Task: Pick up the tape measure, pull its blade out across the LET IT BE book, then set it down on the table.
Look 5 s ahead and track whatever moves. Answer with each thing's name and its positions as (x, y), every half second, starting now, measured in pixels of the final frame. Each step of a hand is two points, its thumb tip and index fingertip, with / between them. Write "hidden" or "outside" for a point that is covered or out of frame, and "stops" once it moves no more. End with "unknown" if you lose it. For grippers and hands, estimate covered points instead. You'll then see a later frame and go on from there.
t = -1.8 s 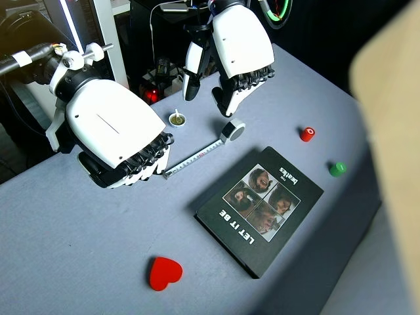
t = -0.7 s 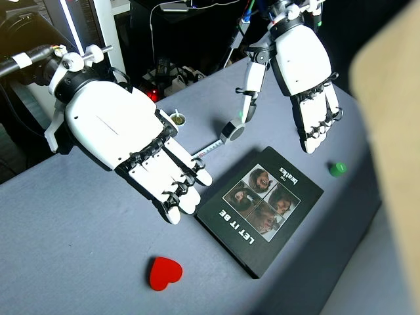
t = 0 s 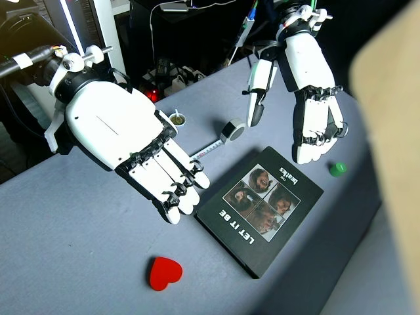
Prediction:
grey tape measure: (232, 131) (232, 131) (232, 131) (232, 131) (232, 131) (232, 131) (231, 130) (230, 130) (229, 128) (227, 126) (243, 124)
left robot hand: (168, 134)/(206, 186) (167, 135)/(204, 187) (165, 136)/(198, 190) (165, 137)/(198, 191) (165, 138)/(198, 191) (164, 138)/(197, 191) (164, 138)/(197, 191) (164, 138)/(197, 190) (164, 138)/(197, 190) (172, 136)/(204, 184) (201, 138)/(231, 175)
right robot hand: (251, 125)/(301, 161) (241, 109)/(278, 144) (233, 104)/(261, 136) (230, 109)/(255, 140) (227, 113)/(249, 143) (225, 116)/(245, 145) (224, 117)/(242, 146) (221, 119)/(238, 147) (222, 122)/(232, 141) (221, 123)/(228, 137) (235, 122)/(243, 139)

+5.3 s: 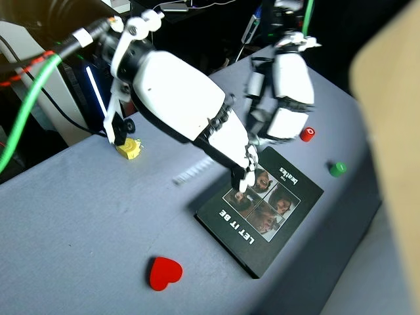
grey tape measure: (261, 123) (277, 126) (294, 129) (304, 131) stops
left robot hand: (224, 141)/(253, 169) (237, 155)/(264, 181) (250, 170)/(275, 193) (261, 183)/(287, 205) (270, 192)/(298, 215) (272, 192)/(299, 214) (266, 190)/(289, 211) (262, 192)/(285, 213) (262, 192)/(285, 213) (261, 193)/(277, 210) (256, 196)/(257, 204)
right robot hand: (250, 121)/(260, 140) (266, 124)/(278, 144) (281, 127)/(295, 148) (290, 129)/(306, 150) stops

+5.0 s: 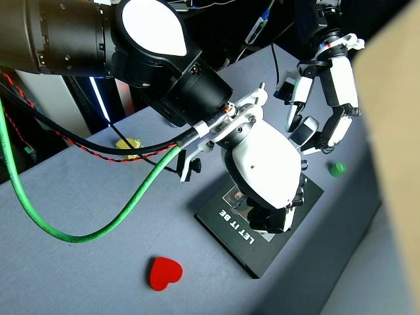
left robot hand: (256, 196)/(257, 204) (247, 202)/(250, 211) (251, 202)/(253, 209) (254, 197)/(263, 208) (257, 192)/(273, 207) (260, 186)/(282, 206) (257, 189)/(271, 204) (254, 191)/(260, 202) (251, 195)/(251, 202) (246, 199)/(246, 206) (233, 214)/(234, 221)

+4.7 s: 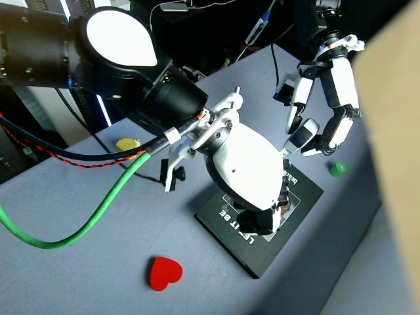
grey tape measure: (301, 136) (301, 136) (302, 136) (303, 136) (303, 136) (303, 136) (303, 136) (301, 135) (303, 134) (307, 132) (309, 132)
left robot hand: (243, 200)/(244, 207) (226, 223)/(228, 231) (207, 255)/(208, 264) (182, 288)/(184, 296) (163, 309)/(166, 314) (158, 313)/(161, 314) (163, 299)/(174, 308) (184, 227)/(231, 276) (198, 174)/(259, 243) (201, 147)/(260, 221) (187, 168)/(238, 247)
right robot hand: (288, 133)/(304, 153) (288, 133)/(303, 154) (288, 133)/(305, 154) (289, 133)/(306, 154) (289, 133)/(306, 154) (289, 133)/(306, 154) (289, 133)/(305, 154) (288, 133)/(303, 153) (291, 131)/(306, 150) (295, 130)/(311, 147) (297, 130)/(312, 146)

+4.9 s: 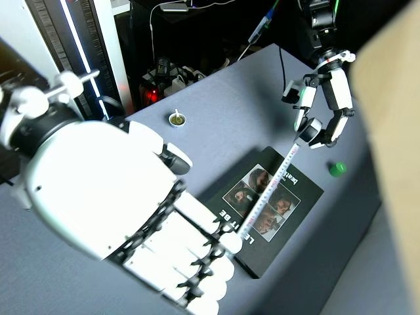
grey tape measure: (308, 132) (311, 132) (314, 131) (317, 131) (318, 131) (318, 131) (312, 131) (280, 117) (263, 114) (258, 119) (259, 126)
left robot hand: (188, 169)/(239, 248) (185, 165)/(234, 241) (182, 162)/(230, 234) (179, 159)/(225, 226) (178, 157)/(224, 225) (178, 157)/(224, 225) (178, 157)/(223, 224) (177, 153)/(224, 219) (177, 151)/(223, 216) (177, 150)/(223, 215) (176, 149)/(222, 212)
right robot hand: (297, 130)/(312, 146) (299, 130)/(314, 146) (302, 129)/(317, 145) (305, 129)/(320, 145) (305, 130)/(320, 145) (306, 130)/(321, 145) (299, 129)/(316, 146) (269, 114)/(282, 132) (254, 111)/(265, 128) (248, 115)/(260, 132) (253, 118)/(269, 141)

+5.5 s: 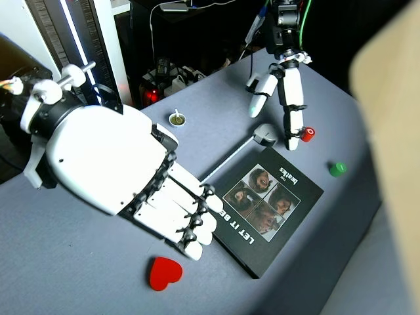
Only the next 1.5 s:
left robot hand: (175, 146)/(220, 209) (178, 127)/(220, 190) (156, 172)/(165, 184) (152, 161)/(162, 173)
right robot hand: (253, 116)/(291, 148) (288, 116)/(351, 152) (264, 126)/(290, 133) (247, 129)/(260, 128)

